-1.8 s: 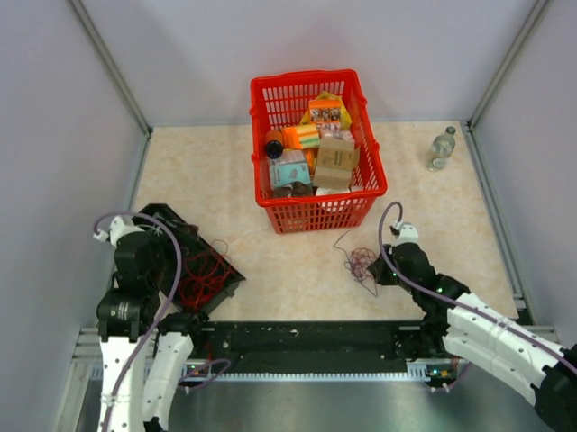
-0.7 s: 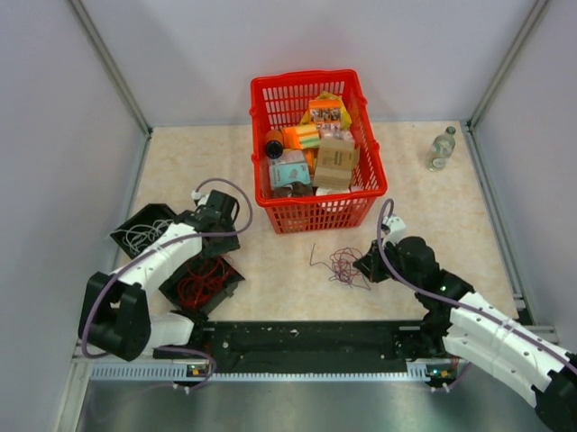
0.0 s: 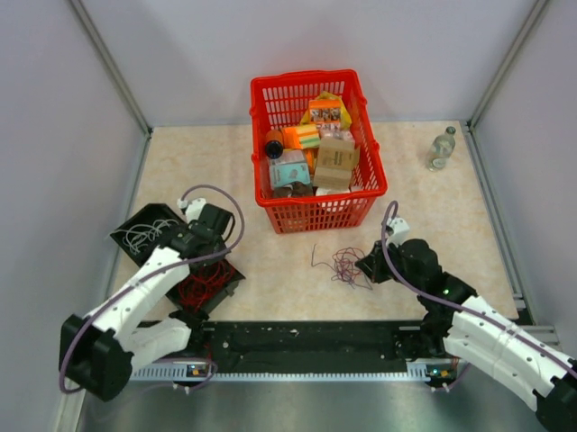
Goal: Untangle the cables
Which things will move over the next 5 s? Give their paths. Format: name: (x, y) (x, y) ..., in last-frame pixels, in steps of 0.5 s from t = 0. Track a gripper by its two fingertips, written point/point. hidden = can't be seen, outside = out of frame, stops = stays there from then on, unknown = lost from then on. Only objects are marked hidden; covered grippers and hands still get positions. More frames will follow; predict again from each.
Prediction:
long purple cable: (342, 266) (342, 266) (342, 267) (336, 274) (332, 280) (330, 283) (330, 283) (324, 283) (325, 276) (313, 254) (297, 227)
short purple cable: (352, 272) (352, 272) (352, 273) (345, 280) (340, 285) (338, 288) (338, 287) (332, 288) (336, 288) (312, 288) (279, 290)
thin red cable: (348, 264) (348, 264) (348, 265) (341, 272) (337, 279) (336, 282) (336, 282) (330, 283) (335, 287) (316, 287) (286, 287)
robot's left gripper: (216, 254)/(216, 254) (201, 278)/(201, 278) (193, 289)/(212, 270) (242, 240)/(259, 237) (323, 268)/(331, 273) (329, 265)/(338, 269) (332, 270)/(332, 270) (331, 268)/(331, 268) (329, 262)/(329, 262) (290, 176)/(290, 176) (315, 148)/(315, 148)
robot's right gripper: (357, 262)/(357, 262) (356, 262)/(357, 262) (356, 263)/(356, 263) (352, 269)/(353, 269) (343, 275)/(343, 275) (342, 275)/(343, 275) (343, 274)/(343, 273) (339, 272)/(346, 266) (333, 275)/(341, 269) (324, 277)/(339, 269) (320, 271)/(331, 253)

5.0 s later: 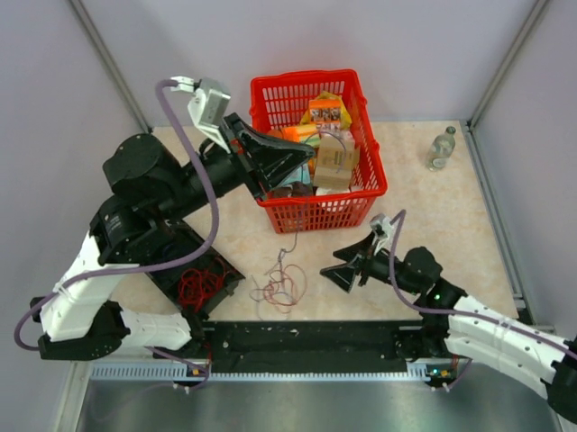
long purple cable: (294, 228) (319, 215) (211, 147) (202, 161) (276, 203) (280, 220) (280, 260) (284, 281) (287, 300) (281, 305) (270, 295)
short purple cable: (274, 290) (340, 290) (373, 278) (387, 286) stops
thin red cable: (283, 287) (326, 283) (364, 263) (370, 263) stops
robot's left gripper: (312, 148)/(312, 148) (300, 130)/(300, 130) (126, 75)/(126, 75) (204, 97)/(204, 97) (234, 116)/(234, 116) (270, 142)/(270, 142) (293, 239)/(293, 239) (263, 277)/(263, 277) (261, 279)/(278, 280) (264, 272)/(289, 277) (232, 261)/(256, 259)
robot's right gripper: (320, 270)/(333, 254) (337, 259)/(338, 259) (380, 259)/(387, 262) (385, 247)/(409, 256) (374, 246)/(399, 250) (369, 262)/(373, 263) (383, 259)/(388, 261) (381, 258)/(386, 260) (380, 259)/(385, 261) (350, 267)/(369, 263) (285, 313)/(300, 284)

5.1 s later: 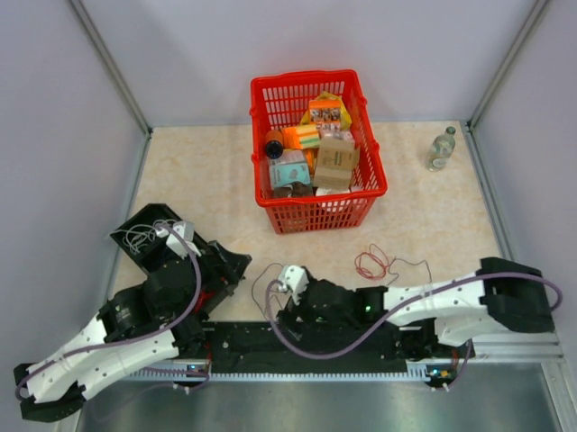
long purple cable: (268, 293) (270, 288) (283, 274) (297, 266) (309, 267) (321, 269) (289, 247) (215, 231) (179, 237) (173, 250) (173, 255)
robot's left gripper: (226, 260)/(249, 257) (219, 265)/(243, 261) (220, 263)/(246, 260) (281, 259)/(298, 278) (307, 258)/(310, 287) (315, 272)/(316, 288) (299, 256)/(299, 256) (207, 239)/(207, 239) (167, 208)/(167, 208) (171, 244)/(171, 244) (171, 263)/(176, 251)
robot's right gripper: (277, 322)/(291, 292) (275, 329)/(285, 304) (286, 307)/(286, 307) (307, 271)/(307, 271) (314, 281)/(313, 281) (312, 268)/(312, 268) (315, 243)/(319, 237) (334, 237)/(352, 232) (339, 239)/(358, 232) (339, 240)/(358, 232) (342, 246)/(361, 240)

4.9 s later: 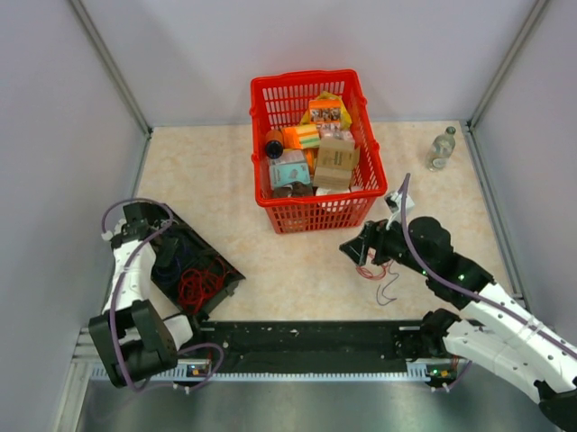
long purple cable: (173, 255) (173, 257) (173, 257) (176, 261) stops
robot's left gripper: (173, 259)/(175, 255) (156, 259)/(170, 229) (166, 255)/(177, 238) (187, 267)/(187, 267) (171, 267)/(184, 246) (167, 256)/(184, 229) (174, 261)/(189, 234) (183, 247)/(183, 247) (196, 258)/(196, 258) (179, 258)/(179, 258) (170, 264)/(178, 244)
robot's right gripper: (341, 245)/(361, 238) (341, 248)/(360, 242) (340, 248)/(360, 243) (343, 248)/(363, 244) (344, 250)/(363, 245) (343, 251)/(363, 247) stops

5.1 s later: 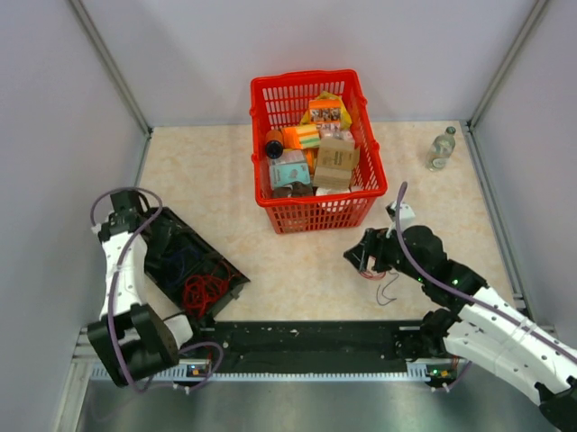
short purple cable: (387, 283) (387, 283) (387, 283) (377, 289) (341, 287) (325, 287) (321, 287) hidden hidden hidden hidden
thin red cable: (371, 265) (371, 265) (371, 265) (366, 263) (359, 264) (361, 266) stops
robot's left gripper: (166, 259)/(175, 236) (228, 219)/(246, 214) (313, 257)/(330, 272) (317, 258)/(338, 279) (334, 251)/(351, 283) (341, 241)/(353, 278) (354, 263)/(354, 263) (241, 215)/(241, 215) (187, 207)/(187, 207) (170, 225)/(170, 225) (166, 264)/(168, 261)
robot's right gripper: (345, 253)/(366, 249) (370, 258)/(394, 264) (368, 284)/(385, 289) (369, 291)/(370, 291) (352, 261)/(352, 261) (345, 257)/(346, 257) (344, 249)/(344, 248) (353, 228)/(375, 224) (350, 234)/(373, 231) (349, 234)/(372, 231) (347, 250)/(370, 248)

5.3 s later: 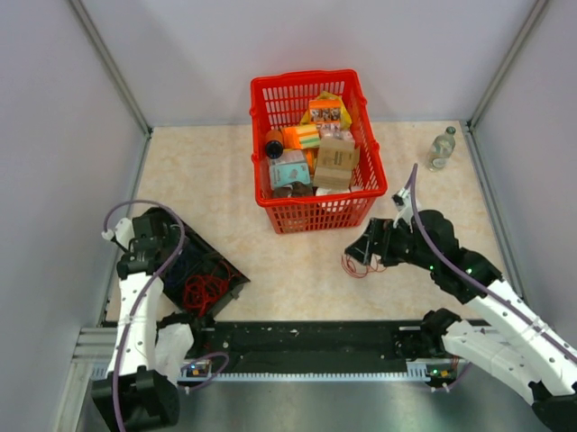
thin red cable: (363, 263) (360, 263) (344, 267) (331, 274) (326, 278) (323, 281) (278, 267) (219, 273) (209, 285) stops
robot's left gripper: (161, 272)/(179, 244) (228, 232)/(251, 225) (293, 264)/(313, 274) (284, 267)/(311, 276) (309, 268)/(338, 277) (317, 277)/(327, 279) (260, 260)/(260, 260) (201, 271)/(201, 271) (196, 293)/(196, 293) (183, 278)/(209, 253) (214, 150)/(243, 164)
robot's right gripper: (346, 250)/(369, 248) (357, 267)/(385, 270) (352, 259)/(367, 259) (335, 264)/(350, 263) (384, 240)/(406, 246) (386, 244)/(408, 250) (383, 245)/(406, 251) (381, 243)/(404, 249) (379, 243)/(401, 249) (377, 243)/(400, 248) (417, 179)/(457, 178)

